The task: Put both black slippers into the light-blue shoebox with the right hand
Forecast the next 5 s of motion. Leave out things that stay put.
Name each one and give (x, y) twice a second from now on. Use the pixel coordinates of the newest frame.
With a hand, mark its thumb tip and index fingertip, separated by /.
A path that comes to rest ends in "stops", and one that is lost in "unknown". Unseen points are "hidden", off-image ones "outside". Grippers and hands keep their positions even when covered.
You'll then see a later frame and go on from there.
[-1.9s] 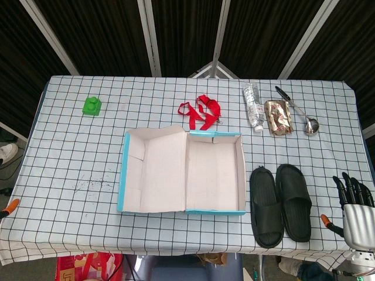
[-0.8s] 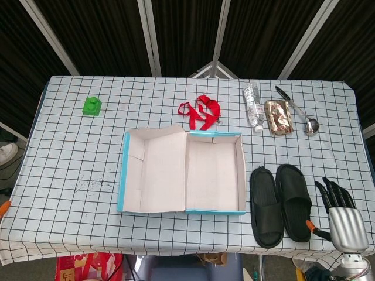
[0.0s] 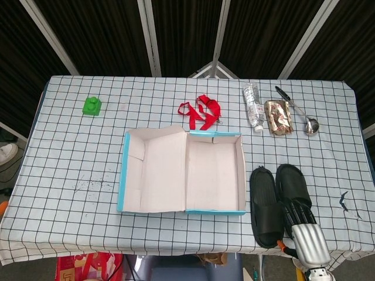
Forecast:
black slipper: (267, 207) (267, 207) (267, 207) (266, 206) (268, 201) (267, 187) (242, 177) (212, 177) (201, 175) stops
right robot hand: (278, 241)/(279, 202) (266, 238)/(265, 203) (267, 236)/(264, 203) (267, 233)/(263, 203) (269, 228)/(266, 200) (269, 215)/(266, 186) (246, 205)/(244, 173) (218, 200)/(219, 168) (206, 193)/(210, 163) (205, 191)/(210, 163) (207, 194)/(213, 167)

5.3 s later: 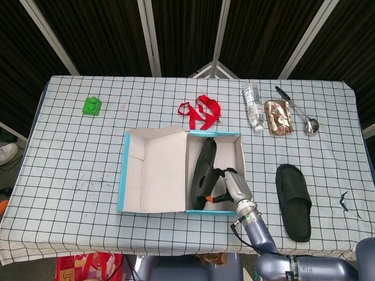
black slipper: (204, 174) (205, 176) (203, 177) (203, 175) (207, 172) (211, 174) stops
light-blue shoebox: (183, 172) (182, 174) (180, 178) (177, 180) (176, 180) (179, 182) stops
left robot hand: (8, 201)/(0, 167) (7, 201)/(0, 167) (8, 201)/(0, 167) (8, 201)/(0, 167) (8, 201)/(0, 167) (8, 201)/(0, 167) (7, 201)/(0, 167) (7, 201)/(0, 167) (7, 200)/(0, 167) (9, 199)/(0, 165) (13, 194)/(0, 159)
right robot hand: (207, 198)/(213, 171) (206, 200)/(213, 173) (208, 201)/(210, 173) (211, 197)/(210, 169) (214, 191)/(214, 163) (218, 197)/(217, 166) (216, 203)/(215, 170) (214, 201)/(211, 169) (215, 197)/(210, 165) (239, 188)/(238, 154) (288, 184)/(292, 144)

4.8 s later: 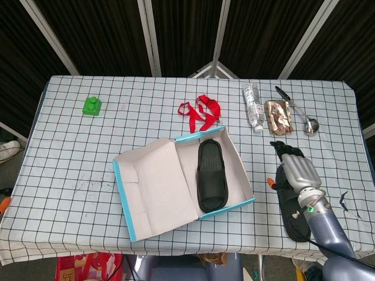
black slipper: (294, 203) (294, 203) (294, 203) (293, 202) (292, 200) (291, 197) (293, 190) (286, 178) (251, 173) (222, 172) (218, 167)
left robot hand: (10, 197)/(0, 163) (18, 189)/(0, 153) (24, 186)/(6, 148) (22, 181)/(2, 145) (23, 182)/(3, 145) (23, 182)/(3, 145) (21, 183)/(0, 146) (20, 183)/(0, 147) (17, 183)/(0, 147) (14, 183)/(0, 148) (13, 184)/(0, 148)
right robot hand: (268, 179)/(271, 143) (318, 190)/(324, 146) (313, 200)/(313, 159) (301, 201)/(297, 163) (296, 196)/(294, 163) (297, 192)/(298, 165) (300, 185)/(303, 158) (295, 174)/(297, 147) (263, 169)/(262, 143) (235, 168)/(232, 142) (229, 162)/(226, 142)

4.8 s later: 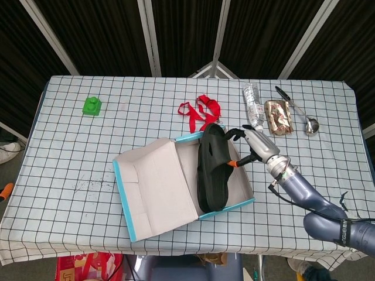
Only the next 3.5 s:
black slipper: (216, 167) (221, 168) (223, 168) (222, 169) (224, 170) (227, 172) stops
light-blue shoebox: (180, 183) (180, 183) (180, 183) (180, 183) (183, 184) (187, 186) stops
left robot hand: (12, 184)/(0, 148) (14, 183)/(0, 148) (16, 183)/(0, 148) (16, 184)/(0, 148) (15, 185)/(0, 149) (17, 185)/(0, 149) (27, 189)/(8, 153) (29, 197)/(13, 159)
right robot hand: (229, 163)/(226, 138) (229, 161)/(227, 149) (227, 163)/(225, 155) (219, 168)/(218, 155) (213, 170)/(213, 157) (214, 169)/(212, 158) (211, 164)/(211, 150) (229, 165)/(223, 145)

